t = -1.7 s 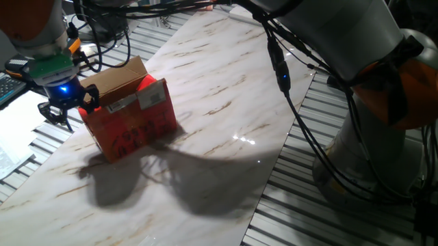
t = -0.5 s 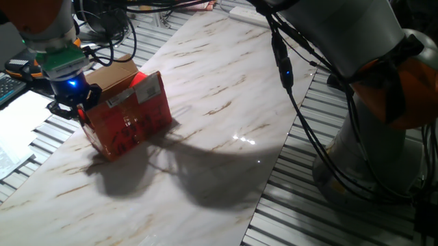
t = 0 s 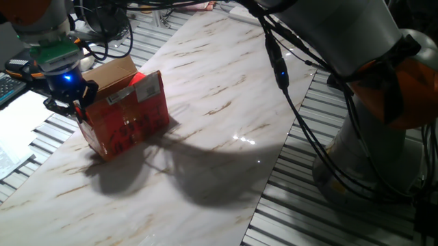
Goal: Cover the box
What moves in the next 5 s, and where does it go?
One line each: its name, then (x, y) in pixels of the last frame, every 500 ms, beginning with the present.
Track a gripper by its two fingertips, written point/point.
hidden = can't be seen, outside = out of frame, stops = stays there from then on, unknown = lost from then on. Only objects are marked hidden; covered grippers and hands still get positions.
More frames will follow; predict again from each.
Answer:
gripper: (79, 120)/(83, 118) (79, 119)/(82, 118) (79, 119)/(81, 118) (76, 118)/(82, 115) (70, 115)/(88, 106) (79, 106)/(88, 101) (88, 100)/(88, 100) (91, 101)/(91, 101) (94, 104)/(94, 104) (97, 109)/(97, 109) (94, 110)/(94, 110)

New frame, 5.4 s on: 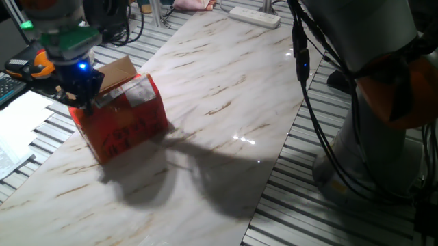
gripper: (87, 111)/(87, 111) (83, 117)/(83, 117) (84, 121)/(84, 121) (85, 122)/(85, 122) (82, 109)/(82, 109) (79, 104)/(79, 104) stops

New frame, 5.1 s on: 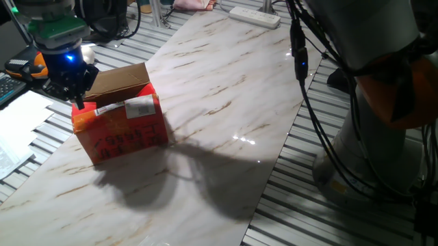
gripper: (78, 105)/(78, 105) (79, 100)/(79, 100) (81, 94)/(81, 94) (80, 95)/(80, 95) (80, 95)/(80, 95) (79, 84)/(79, 84) (88, 71)/(88, 71) (91, 68)/(91, 68) (92, 69)/(92, 69) (87, 75)/(87, 75) (84, 76)/(84, 76)

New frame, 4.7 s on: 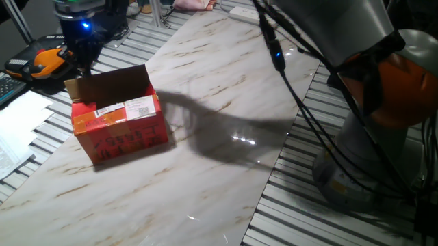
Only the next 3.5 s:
gripper: (86, 75)/(86, 75) (83, 78)/(83, 78) (83, 88)/(83, 88) (89, 100)/(89, 100) (88, 108)/(88, 108) (86, 112)/(86, 112) (82, 100)/(82, 100) (80, 98)/(80, 98)

